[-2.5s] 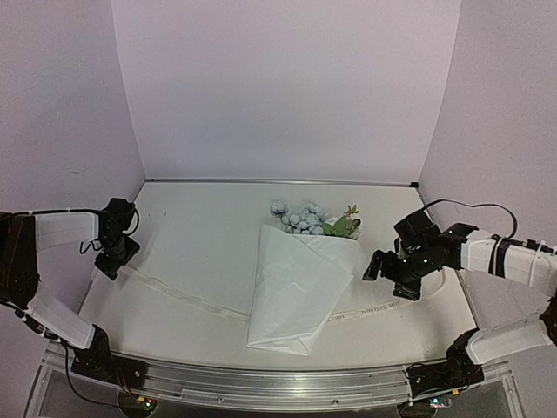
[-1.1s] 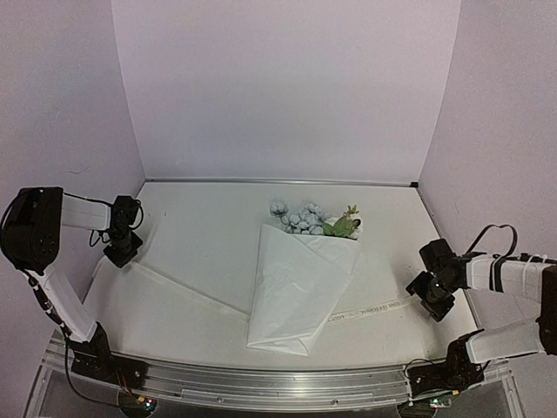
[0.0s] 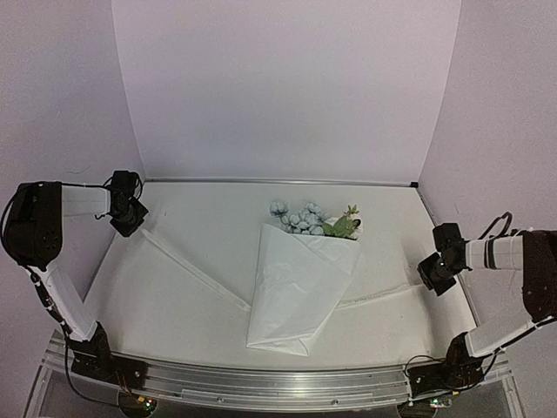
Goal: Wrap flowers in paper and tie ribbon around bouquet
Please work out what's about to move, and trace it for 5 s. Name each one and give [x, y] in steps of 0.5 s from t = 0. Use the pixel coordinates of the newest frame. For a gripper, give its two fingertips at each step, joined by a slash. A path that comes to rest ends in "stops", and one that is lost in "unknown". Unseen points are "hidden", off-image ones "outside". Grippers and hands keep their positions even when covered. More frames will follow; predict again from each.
cream printed ribbon: [274, 308] [281, 302] [288, 296] [290, 295] [286, 294] [284, 294] [285, 293] [292, 287] [300, 281] [306, 279] [311, 279]
left gripper: [138, 228]/[141, 226] [146, 223]/[149, 221] [152, 220]/[155, 217] [148, 225]/[151, 223] [148, 220]/[150, 217] [149, 206]/[151, 203] [148, 200]/[151, 198] [144, 213]/[147, 210] [140, 226]/[142, 223] [143, 226]/[145, 223] [178, 235]/[181, 232]
right gripper: [422, 281]/[425, 284] [395, 280]/[398, 283] [368, 276]/[371, 279] [348, 260]/[351, 262] [348, 248]/[350, 251] [380, 248]/[382, 250] [405, 248]/[408, 249] [421, 249]/[424, 251] [437, 251]/[439, 252] [442, 250]/[445, 253] [437, 246]/[439, 249]

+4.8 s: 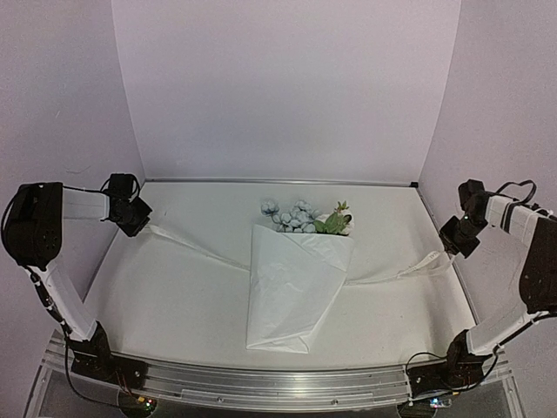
cream printed ribbon: [309, 278] [314, 281] [320, 285] [324, 289] [324, 291] [316, 289] [319, 294] [321, 299] stops
left gripper: [144, 226]/[147, 223] [223, 247]/[226, 244] [307, 271]/[310, 267] [363, 286]/[366, 283] [350, 272]/[352, 268] [256, 204]/[257, 200] [251, 220]/[252, 216] [245, 236]/[246, 232] [248, 247]/[249, 244] [257, 256]/[259, 253] [250, 255]/[252, 251]
right gripper: [445, 250]/[447, 253] [426, 242]/[429, 244] [407, 233]/[410, 235] [393, 225]/[396, 227] [376, 222]/[379, 225] [324, 236]/[326, 239] [315, 248]/[318, 251] [306, 261]/[309, 263] [299, 267]/[302, 269] [294, 268]/[297, 271] [279, 280]/[282, 283]

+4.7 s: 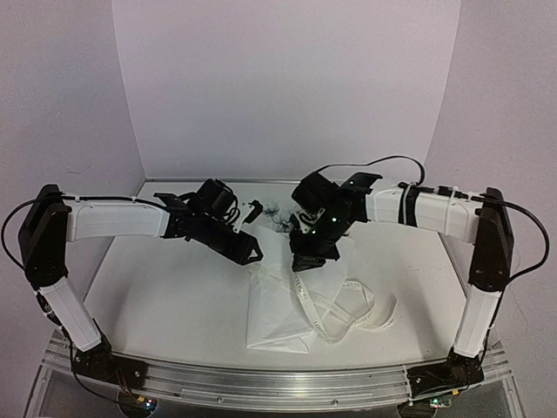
left gripper: [260, 259]/[263, 256] [243, 252]/[245, 248] [242, 254]/[244, 251] [242, 256]/[244, 252] [242, 256]/[244, 253] [242, 256]/[244, 253] [236, 252]/[238, 248] [227, 252]/[229, 249] stops
right gripper: [292, 269]/[295, 272] [271, 287]/[273, 290] [269, 302]/[272, 306] [272, 313]/[275, 316] [277, 312]/[280, 315] [288, 304]/[292, 306] [293, 294]/[297, 296] [278, 293]/[281, 295] [295, 313]/[299, 312] [299, 318]/[304, 316] [289, 311]/[293, 311]

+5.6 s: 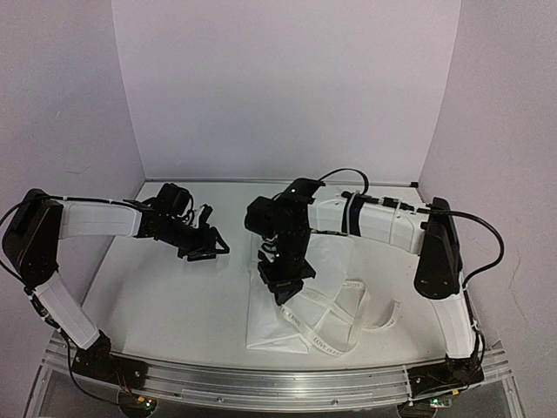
left gripper: [228, 253]/[230, 250] [228, 253]/[230, 250] [234, 255]/[235, 251] [248, 259]/[250, 255] [262, 262]/[264, 259] [267, 267]/[270, 264] [262, 273]/[265, 270] [255, 273]/[261, 268] [248, 275]/[257, 263] [240, 278]/[253, 259] [248, 272]/[258, 258]
right gripper: [278, 304]/[281, 305] [287, 302]/[290, 302] [298, 302]/[301, 303] [315, 305]/[318, 306] [331, 308]/[335, 309] [332, 304]/[335, 306] [321, 301]/[325, 303] [313, 302]/[317, 303] [308, 303]/[312, 305] stops

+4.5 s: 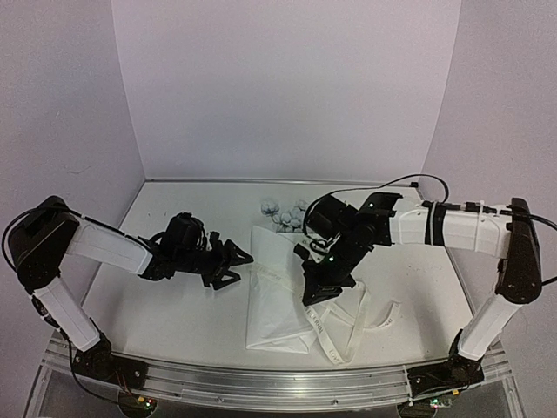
left gripper: [240, 278]/[253, 259] [248, 272]/[258, 258] [257, 266]/[262, 256] [264, 261]/[266, 255] [267, 259]/[267, 255] stops
right gripper: [304, 304]/[307, 306] [306, 303]/[309, 305] [308, 302]/[311, 304] [309, 295]/[312, 298] [300, 279]/[303, 282] [288, 285]/[291, 287] [296, 289]/[300, 290] [308, 292]/[312, 292] [305, 291]/[309, 291] stops

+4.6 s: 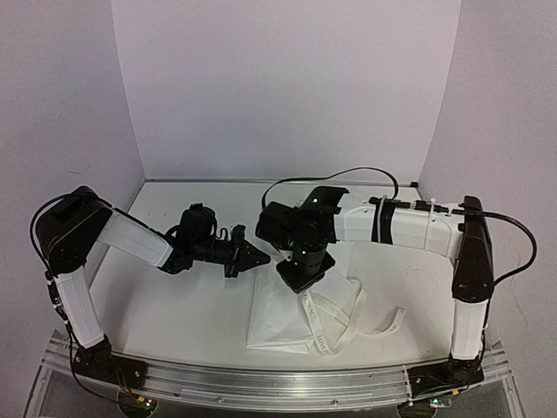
left gripper: [270, 260]/[270, 257] [270, 260]/[270, 257] [271, 260]/[271, 256] [272, 258]/[272, 255] [274, 256]/[274, 252] [270, 262]/[270, 258] [260, 272]/[262, 268] [252, 264]/[263, 255] [259, 245]/[280, 241] [253, 250]/[275, 248] [249, 254]/[270, 253]
right gripper: [301, 290]/[305, 290] [303, 293]/[306, 293] [304, 297]/[308, 297] [298, 293]/[302, 294] [288, 286]/[292, 287] [285, 278]/[289, 283] [283, 268]/[289, 281] [297, 266]/[306, 279] [333, 269]/[339, 283] [346, 273]/[352, 288] [359, 278]/[364, 294]

